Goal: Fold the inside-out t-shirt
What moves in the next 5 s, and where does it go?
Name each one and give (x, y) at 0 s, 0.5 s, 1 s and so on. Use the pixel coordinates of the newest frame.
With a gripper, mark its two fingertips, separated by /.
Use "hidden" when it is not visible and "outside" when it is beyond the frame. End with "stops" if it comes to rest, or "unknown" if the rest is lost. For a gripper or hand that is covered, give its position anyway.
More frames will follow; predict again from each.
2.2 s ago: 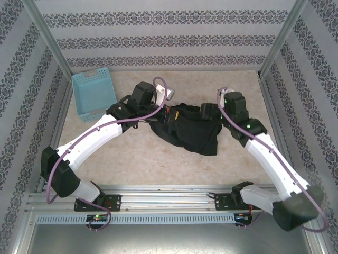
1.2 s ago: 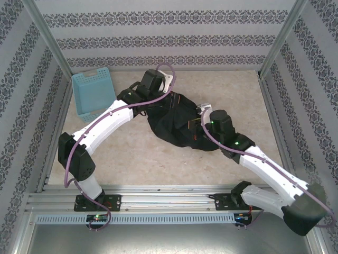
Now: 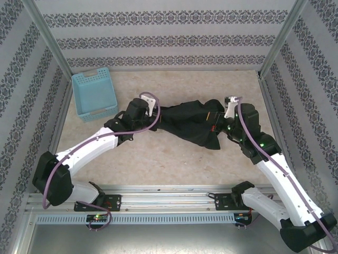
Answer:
robot's left gripper: (158, 116)/(158, 117) (153, 116)/(162, 118) (167, 126)/(177, 129) (165, 116)/(172, 117) (174, 116)/(175, 116) (177, 124)/(177, 124) (173, 121)/(173, 121) (173, 121)/(173, 121) (173, 120)/(173, 120) (174, 107)/(176, 107) (162, 120)/(172, 122)
robot's right gripper: (209, 114)/(209, 114) (199, 112)/(199, 112) (192, 112)/(192, 112) (191, 116)/(192, 116) (201, 116)/(201, 116) (204, 108)/(205, 108) (187, 118)/(199, 116) (175, 129)/(184, 127) (182, 125)/(185, 125) (183, 118)/(184, 118) (191, 116)/(191, 116)

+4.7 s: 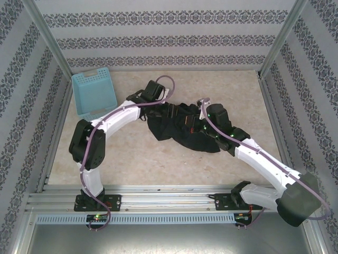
robot's left gripper: (167, 112)/(175, 112) (168, 125)/(178, 128) (179, 122)/(181, 123) (178, 122)/(178, 122) (170, 122)/(170, 122) (170, 121)/(170, 121) (167, 125)/(167, 125) (166, 124)/(166, 124) (165, 116)/(165, 116) (160, 121)/(169, 125) (166, 126)/(178, 130)
robot's right gripper: (187, 118)/(187, 118) (191, 116)/(191, 116) (192, 118)/(192, 118) (197, 120)/(198, 120) (185, 125)/(194, 123) (174, 133)/(180, 131) (168, 127)/(173, 126) (171, 126)/(172, 126) (178, 124)/(178, 124) (180, 117)/(180, 117) (179, 116)/(180, 116)

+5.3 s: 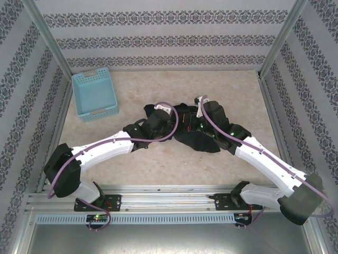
robot's left gripper: (169, 124)/(172, 125) (174, 126)/(174, 126) (158, 122)/(159, 122) (155, 130)/(159, 131) (160, 131)/(168, 132) (163, 135)/(163, 135) (163, 131)/(170, 130) (166, 130)/(168, 130) (167, 127)/(167, 127) (166, 134)/(166, 134) (167, 135)/(167, 135)
robot's right gripper: (185, 117)/(185, 117) (188, 114)/(188, 114) (184, 115)/(184, 115) (177, 117)/(177, 117) (173, 115)/(174, 115) (178, 112)/(179, 112) (178, 113)/(179, 113) (179, 114)/(179, 114) (183, 113)/(188, 114) (186, 123)/(193, 123) (174, 125)/(181, 124)

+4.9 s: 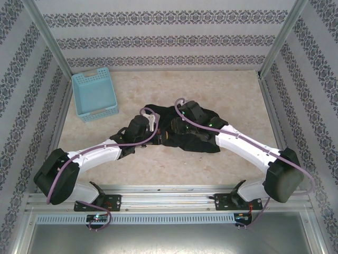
black t-shirt: (185, 128) (185, 128) (185, 128) (185, 128) (184, 128) (179, 128) (178, 128) (178, 128) (180, 130) (184, 132) (189, 134)
robot's left gripper: (167, 135)/(167, 135) (169, 136)/(169, 136) (169, 136)/(170, 136) (165, 135)/(165, 135) (160, 136)/(160, 136) (136, 131)/(137, 131) (134, 136)/(134, 136) (133, 136)/(133, 136) (134, 125)/(145, 123) (166, 125)/(180, 127) (161, 131)/(161, 131)
robot's right gripper: (175, 123)/(182, 122) (174, 123)/(181, 123) (177, 119)/(178, 119) (187, 116)/(187, 116) (189, 119)/(189, 119) (171, 108)/(183, 109) (206, 128)/(219, 132) (217, 125)/(217, 125) (207, 106)/(207, 106) (193, 104)/(193, 104) (229, 122)/(229, 123)

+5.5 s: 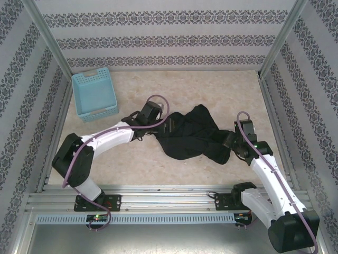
black t-shirt: (193, 135) (190, 136) (186, 137) (183, 138) (183, 138) (184, 138) (186, 137) stops
robot's left gripper: (158, 125)/(170, 125) (167, 122)/(167, 122) (137, 106)/(137, 105) (130, 145)/(138, 142) (138, 131)/(152, 131) (140, 136)/(145, 135) (142, 128)/(143, 128) (146, 130)/(146, 130) (146, 132)/(146, 132) (146, 130)/(146, 130) (143, 128)/(143, 128)
robot's right gripper: (230, 140)/(231, 141) (234, 138)/(234, 138) (248, 116)/(248, 116) (237, 135)/(249, 143) (184, 135)/(198, 136) (173, 131)/(178, 131) (191, 125)/(191, 125) (192, 126)/(193, 126) (177, 125)/(187, 123) (173, 131)/(179, 130) (175, 122)/(176, 122)

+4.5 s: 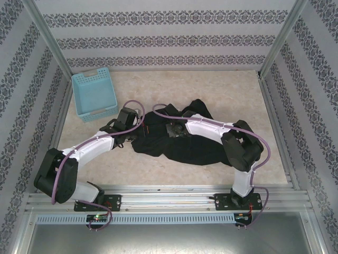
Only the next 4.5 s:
robot's left gripper: (146, 130)/(146, 130) (144, 128)/(144, 128) (139, 124)/(142, 124) (159, 128)/(167, 130) (165, 129)/(166, 129) (162, 133)/(162, 133) (160, 135)/(160, 135) (159, 139)/(159, 139) (154, 137)/(154, 137) (150, 138)/(150, 138)
robot's right gripper: (173, 131)/(180, 130) (175, 122)/(176, 122) (175, 122)/(175, 122) (170, 120)/(170, 120) (169, 121)/(169, 121) (175, 118)/(179, 118) (171, 132)/(177, 132) (164, 132)/(170, 132) (170, 130)/(170, 130) (176, 130)/(177, 130)

